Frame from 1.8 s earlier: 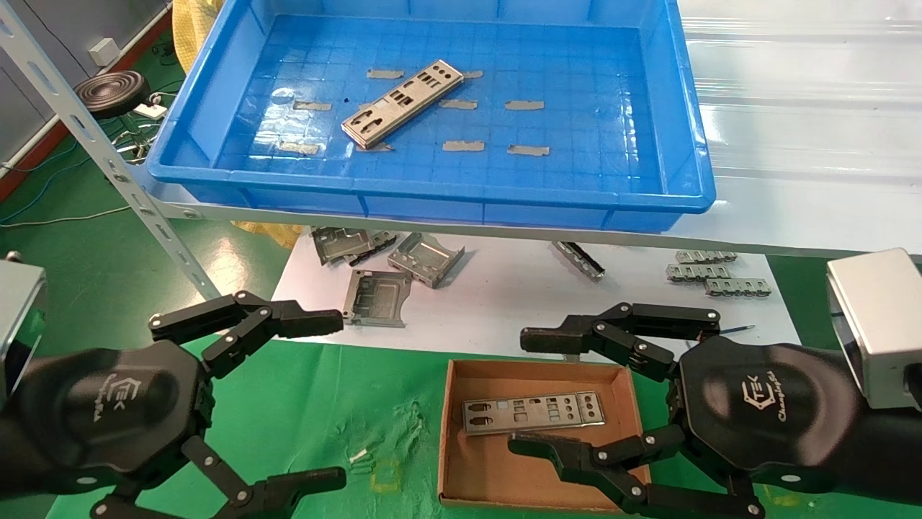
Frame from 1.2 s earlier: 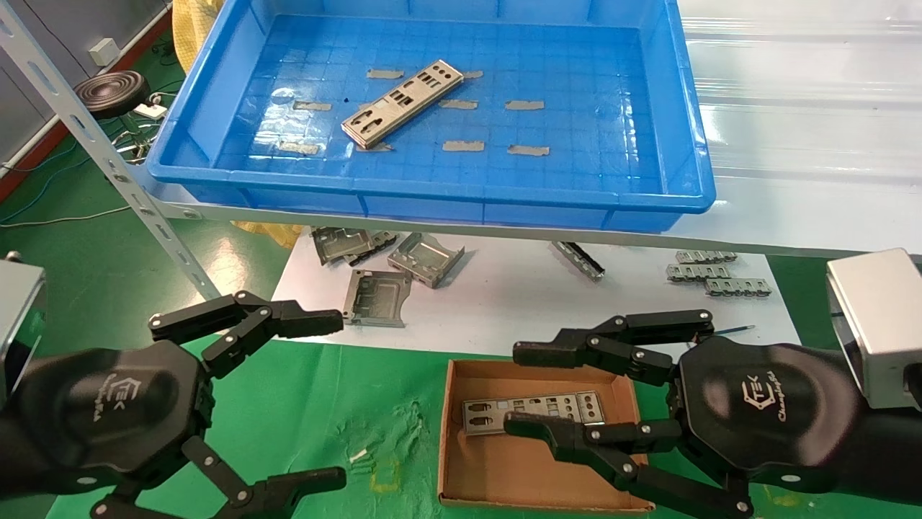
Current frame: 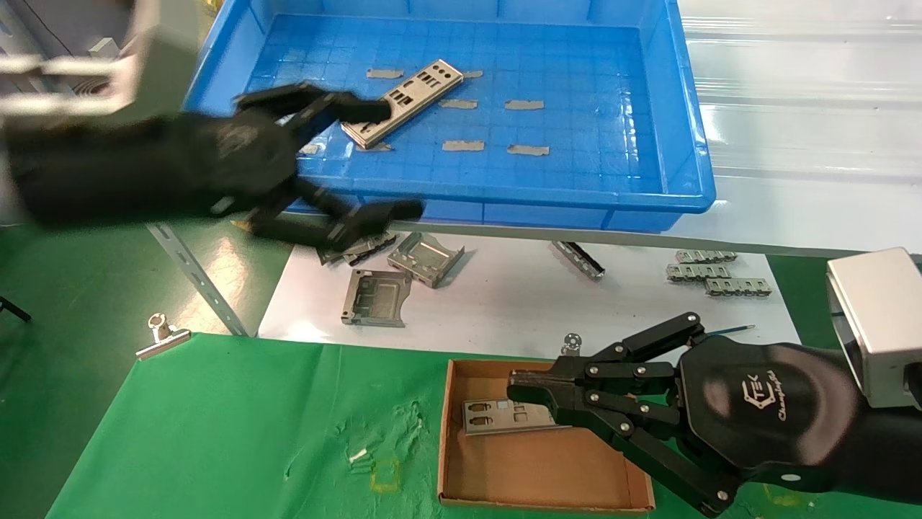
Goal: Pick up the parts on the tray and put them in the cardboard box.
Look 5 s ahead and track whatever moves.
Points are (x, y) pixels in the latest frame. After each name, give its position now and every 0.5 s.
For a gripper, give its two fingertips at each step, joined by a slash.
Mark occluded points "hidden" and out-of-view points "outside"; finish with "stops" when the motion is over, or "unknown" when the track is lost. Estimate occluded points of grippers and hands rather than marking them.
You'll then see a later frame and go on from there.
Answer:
metal I/O shield plate: (402, 102) (402, 102) (402, 102) (402, 102) (402, 102) (397, 97) (394, 86) (396, 88) (398, 92) (398, 92) (392, 79)
robot's left gripper: (414, 199)/(389, 122) (453, 96)/(416, 44) (441, 96)/(402, 50) (443, 109)/(404, 65) (442, 105)/(406, 71) (435, 89)/(412, 69) (430, 73)/(414, 58) (432, 76)/(416, 61) (436, 82)/(414, 62) (436, 84)/(413, 65) (428, 66)/(411, 52)

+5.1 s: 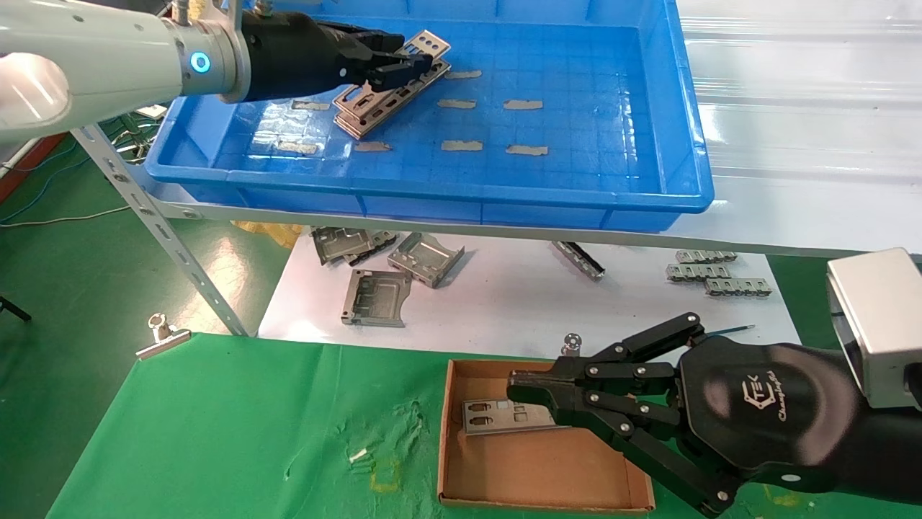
metal I/O shield plate: (390, 75) (411, 50) (445, 185) (450, 314) (508, 373) (526, 390) (518, 392) stops
robot's left gripper: (428, 56)/(411, 42) (456, 42)/(441, 25) (476, 173)/(471, 144) (497, 317)/(497, 286) (552, 393)/(552, 366) (550, 407)/(550, 382) (545, 403)/(545, 373) (546, 411)/(537, 356) (535, 425)/(520, 352) (511, 410)/(493, 333) (463, 396)/(447, 314)
robot's right gripper: (510, 398)/(510, 390) (510, 398)/(510, 390) (510, 403)/(511, 386) (513, 428)/(516, 364) (527, 465)/(531, 337) (537, 482)/(540, 327) stops

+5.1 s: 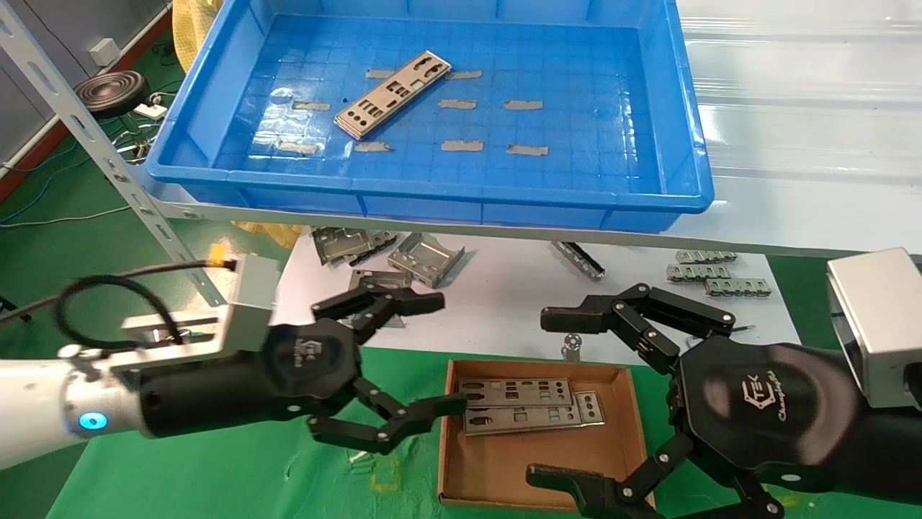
robot's left gripper: (456, 395)/(440, 312) (396, 408)/(385, 310) (339, 456)/(337, 334) (329, 470)/(330, 342) (332, 465)/(332, 339) stops

